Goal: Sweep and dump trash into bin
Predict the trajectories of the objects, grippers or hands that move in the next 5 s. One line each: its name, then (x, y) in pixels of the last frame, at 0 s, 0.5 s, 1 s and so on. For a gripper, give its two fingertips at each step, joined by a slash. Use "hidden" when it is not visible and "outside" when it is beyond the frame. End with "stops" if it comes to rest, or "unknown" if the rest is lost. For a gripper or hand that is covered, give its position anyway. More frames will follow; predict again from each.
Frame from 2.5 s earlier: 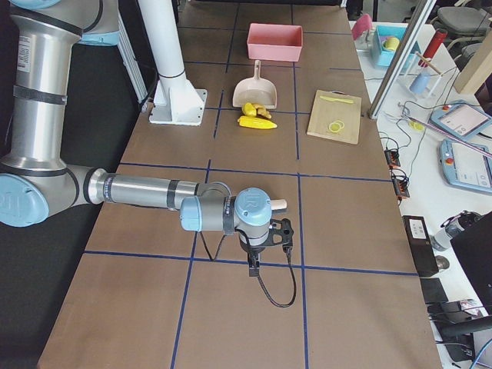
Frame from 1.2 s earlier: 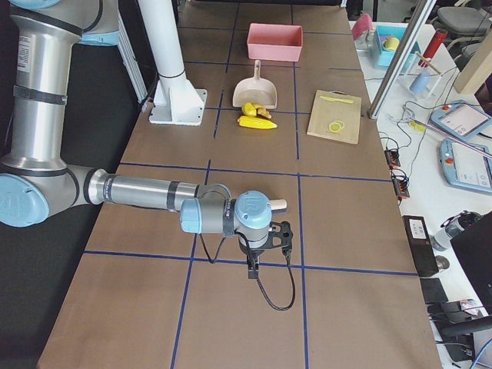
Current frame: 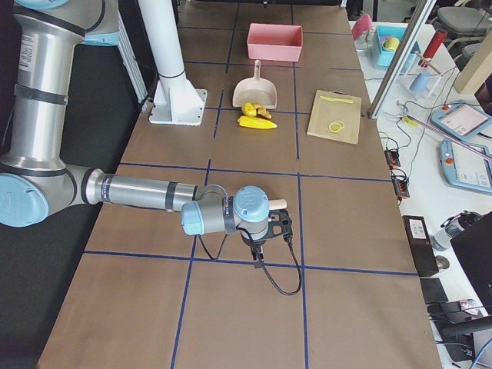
beige hand brush: (254, 207) (254, 207) (254, 207) (254, 207) (254, 206) (254, 199) (254, 192) (253, 180) (250, 168) (246, 160) (244, 157)
robot's left gripper: (274, 6)/(266, 9) (277, 24)/(266, 26) (276, 42)/(262, 44) (275, 48)/(261, 50) (274, 49)/(260, 51) (274, 49)/(260, 51) (269, 53)/(255, 55) (267, 61)/(252, 61) (267, 67)/(252, 68) (265, 72)/(250, 71) (265, 73)/(250, 72)
robot's right gripper: (254, 234)/(258, 260) (255, 205)/(258, 227) (245, 193)/(246, 215) (236, 196)/(238, 217) (230, 199)/(232, 219) (229, 205)/(230, 216) (229, 197)/(230, 203) (229, 182)/(230, 187) (225, 166)/(226, 171) (221, 157)/(221, 162) (220, 155)/(220, 160)

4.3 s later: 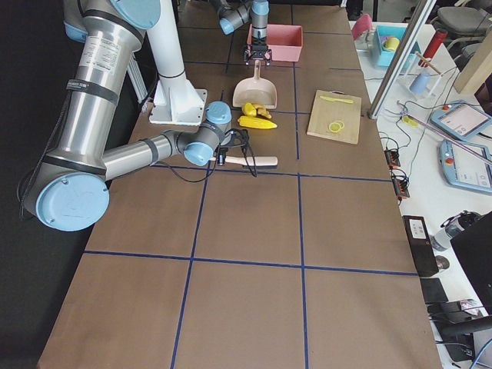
beige hand brush: (247, 161) (245, 158) (244, 156) (244, 154) (244, 147) (244, 140) (244, 133) (242, 131) (240, 129) (239, 126) (240, 120)
robot's left gripper: (266, 70)/(250, 70) (265, 73)/(250, 72) (265, 74)/(250, 73) (263, 75)/(252, 75) (260, 75)/(255, 75) (260, 76)/(255, 76) (262, 78)/(257, 77) (265, 77)/(259, 77) (266, 77)/(260, 77) (266, 78)/(260, 78) (264, 80)/(258, 81)
robot's right gripper: (222, 159)/(222, 164) (220, 156)/(220, 161) (220, 153)/(220, 159) (220, 151)/(220, 156) (222, 146)/(222, 151) (224, 136)/(223, 140) (221, 128)/(221, 132) (218, 126)/(217, 130) (218, 124)/(217, 129) (217, 120)/(216, 125) (219, 114)/(218, 118)

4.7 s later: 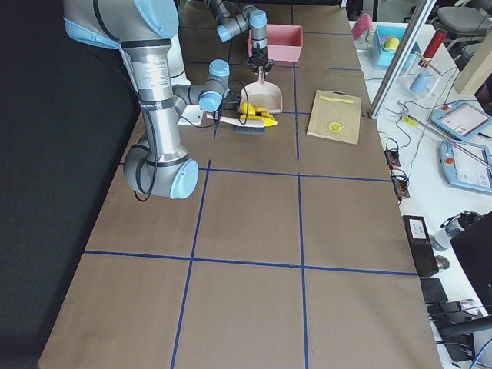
beige hand brush: (239, 124) (240, 117) (242, 111) (243, 106) (245, 105) (254, 118) (263, 130) (265, 141) (264, 151) (263, 161) (263, 163)
beige dustpan: (261, 95) (259, 97) (258, 100) (259, 101) (262, 98) (272, 76) (281, 53) (283, 37) (282, 24) (280, 11) (278, 9)
yellow corn cob: (258, 121) (258, 115) (259, 110) (261, 107) (265, 103) (274, 81) (283, 59) (284, 43) (281, 32) (278, 20) hidden
yellow toy potato: (248, 109) (248, 105) (249, 101) (251, 99) (255, 96) (263, 75) (271, 54) (274, 37) (273, 24) (272, 11) (270, 25)
brown ginger root: (264, 112) (265, 107) (266, 102) (267, 99) (269, 96) (277, 74) (285, 52) (288, 35) (286, 23) (285, 10) (280, 26)
robot's left gripper: (265, 79)/(260, 79) (263, 82)/(257, 82) (262, 84)/(257, 84) (262, 85)/(257, 85) (264, 84)/(258, 85) (272, 69)/(267, 70) (277, 41)/(272, 43) (277, 19)/(272, 20) (274, 3)/(270, 5) outside outside
robot's right gripper: (217, 119)/(217, 123) (220, 110)/(219, 115) (221, 105)/(220, 109) (221, 100)/(221, 105) (222, 98)/(221, 102) (224, 106)/(222, 110) (236, 122)/(235, 126) (237, 138)/(236, 143) (235, 150)/(235, 155) (233, 157)/(233, 162) (233, 160)/(232, 165)

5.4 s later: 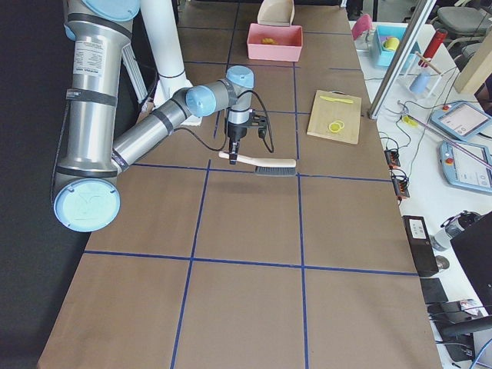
beige hand brush: (263, 164) (264, 164) (265, 164) (265, 165) (265, 165) (266, 165) (266, 165) (265, 171) (263, 179) (258, 192) (254, 204)
beige dustpan: (276, 9) (278, 15) (281, 21) (275, 40) (264, 64) (260, 75) (256, 86) stops
robot's left gripper: outside outside outside/(283, 0) (278, 29)/(272, 29) (270, 49)/(265, 49) (266, 61)/(260, 61) (261, 69)/(256, 69) (260, 72)/(255, 72) (262, 73)/(256, 72) (269, 66)/(255, 66) (278, 51)/(262, 53)
robot's right gripper: (233, 160)/(232, 164) (234, 160)/(233, 164) (235, 161)/(235, 166) (235, 162)/(235, 166) (235, 161)/(235, 166) (236, 162)/(235, 166) (236, 161)/(236, 166) (236, 164)/(235, 168) (235, 174)/(234, 179) (229, 188)/(229, 193) (223, 199)/(222, 205)

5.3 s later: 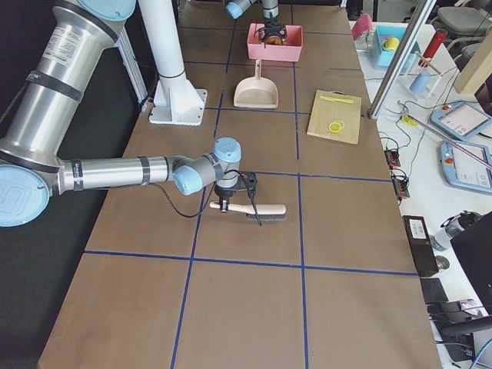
robot's left gripper: (282, 46)/(266, 49) (284, 42)/(268, 46) (284, 42)/(269, 45) (284, 42)/(269, 45) (285, 41)/(269, 45) (292, 27)/(278, 32) (297, 6)/(287, 11) outside outside outside outside
robot's right gripper: (224, 206)/(224, 212) (225, 211)/(225, 217) (223, 215)/(223, 221) (222, 217)/(222, 223) (223, 210)/(222, 225) (233, 204)/(231, 226) (238, 220)/(236, 245) (235, 235)/(234, 262) (239, 238)/(238, 265) (242, 239)/(241, 267) (245, 241)/(244, 268)

